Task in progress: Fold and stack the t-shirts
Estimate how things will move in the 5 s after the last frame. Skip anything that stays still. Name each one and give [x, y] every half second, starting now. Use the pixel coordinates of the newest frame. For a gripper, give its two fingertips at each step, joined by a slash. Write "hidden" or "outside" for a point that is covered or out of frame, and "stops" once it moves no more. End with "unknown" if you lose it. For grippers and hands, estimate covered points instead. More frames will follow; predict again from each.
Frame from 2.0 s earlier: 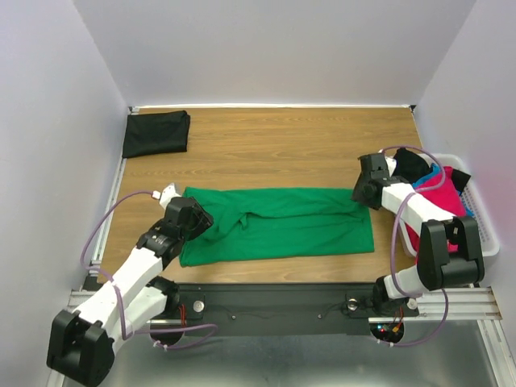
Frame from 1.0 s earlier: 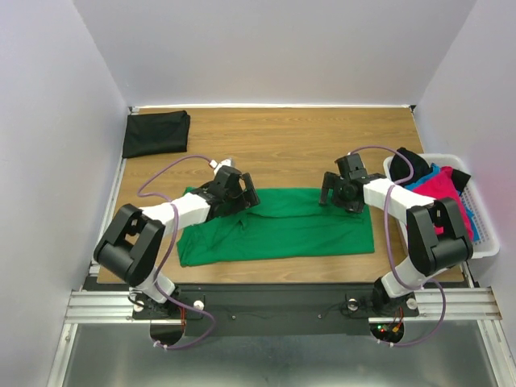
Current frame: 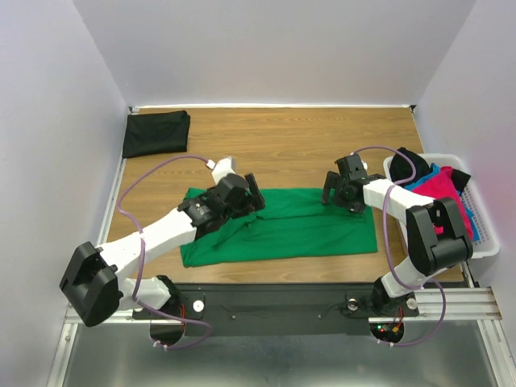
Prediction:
green t-shirt: [279, 225] [279, 225] [279, 225] [279, 225] [279, 225] [284, 209] [277, 198] [271, 204] stops
left gripper: [252, 176]/[262, 207] [250, 181]/[258, 209] [263, 198]/[268, 227] [258, 200]/[264, 231] [225, 190]/[233, 208] [239, 152]/[244, 168] [263, 106]/[272, 128] [268, 105]/[280, 126] [269, 75]/[285, 103] [256, 196]/[266, 227] [249, 259]/[256, 284]
right gripper: [324, 202]/[356, 211] [324, 202]/[357, 211] [325, 202]/[357, 211] [325, 202]/[357, 211] [326, 190]/[355, 198] [331, 208]/[360, 217] [290, 247]/[315, 255] [271, 278]/[294, 278] [272, 273]/[296, 272] [297, 268]/[319, 269] [308, 279]/[327, 280]

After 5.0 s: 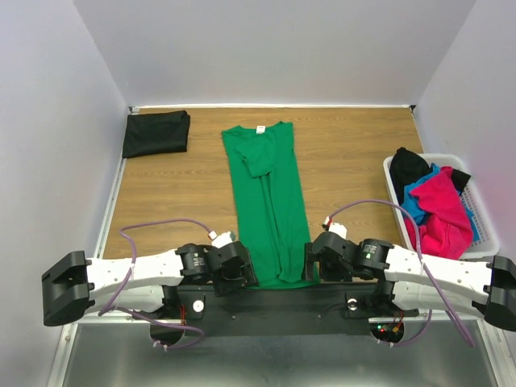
green t-shirt: [269, 205] [269, 205] [269, 205] [269, 205] [269, 205] [270, 205] [271, 207] [271, 204] [269, 189] [268, 181] [268, 180]
left gripper: [249, 260]/[256, 285] [247, 268]/[253, 284] [246, 278]/[248, 285] [246, 279]/[248, 285] [246, 279]/[248, 285] [246, 279]/[248, 284] [245, 278]/[248, 283] [245, 269]/[247, 274] [246, 227]/[245, 232] [248, 195]/[246, 199] [247, 182]/[247, 189]
right gripper: [308, 279]/[327, 280] [309, 281]/[324, 281] [311, 283]/[321, 282] [315, 285]/[321, 284] [313, 284]/[319, 283] [313, 282]/[317, 282] [314, 282]/[318, 283] [311, 271]/[315, 272] [299, 227]/[303, 229] [296, 196]/[300, 199] [291, 186]/[299, 188]

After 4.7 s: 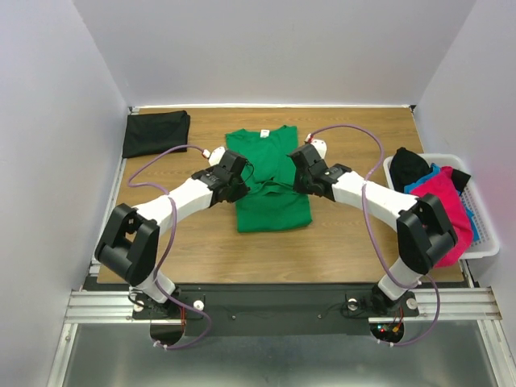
left gripper: [248, 189]/[246, 193] [246, 176]/[249, 186] [241, 164]/[250, 180] [214, 189]/[231, 214] [210, 190]/[230, 214] [212, 192]/[232, 216] [226, 204]/[239, 222] [238, 219]/[244, 228] [239, 225]/[241, 230] [240, 233]/[242, 237] [241, 206]/[243, 210]
right gripper: [294, 188]/[298, 190] [288, 184]/[299, 186] [283, 180]/[301, 182] [269, 203]/[289, 202] [255, 188]/[275, 185] [262, 179]/[281, 178] [289, 202]/[306, 203] [308, 220]/[320, 222] [310, 223]/[316, 224] [311, 228]/[315, 230] [306, 201]/[309, 204]

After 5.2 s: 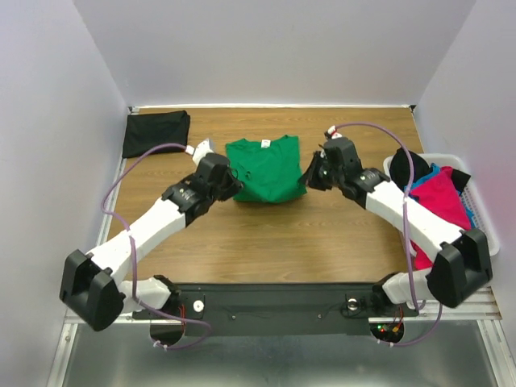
green t-shirt: [266, 169] [265, 165] [265, 161] [266, 159] [266, 159] [266, 159] [256, 156] [243, 153] [192, 133] [185, 127] [177, 123]
left gripper: [241, 185]/[242, 189] [233, 154]/[233, 158] [232, 137]/[231, 141] [235, 138]/[234, 143] [228, 114]/[237, 137] [232, 131]/[239, 156] [231, 134]/[235, 149] [226, 135]/[228, 139] [179, 98]/[182, 101] [174, 88]/[177, 91] [163, 82]/[166, 85]
right gripper: [301, 181]/[305, 184] [300, 152]/[303, 154] [299, 139]/[302, 142] [298, 140]/[302, 143] [294, 137]/[316, 145] [303, 158]/[327, 164] [314, 165]/[336, 171] [325, 171]/[345, 177] [330, 172]/[348, 177] stops

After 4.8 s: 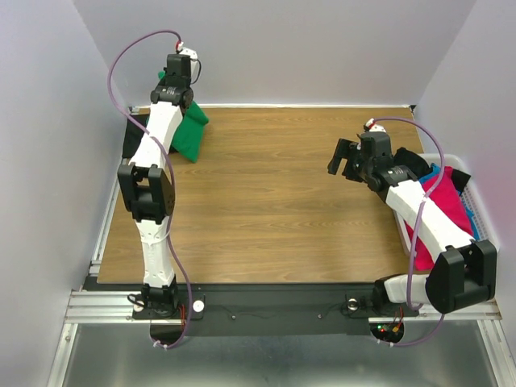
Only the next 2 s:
green t-shirt: [181, 123] [171, 125] [164, 127] [161, 130] [161, 131]
left gripper: [169, 81]/[172, 84] [154, 85]/[158, 88] [141, 93]/[145, 96] [124, 105]/[145, 105] [109, 105]/[152, 102]

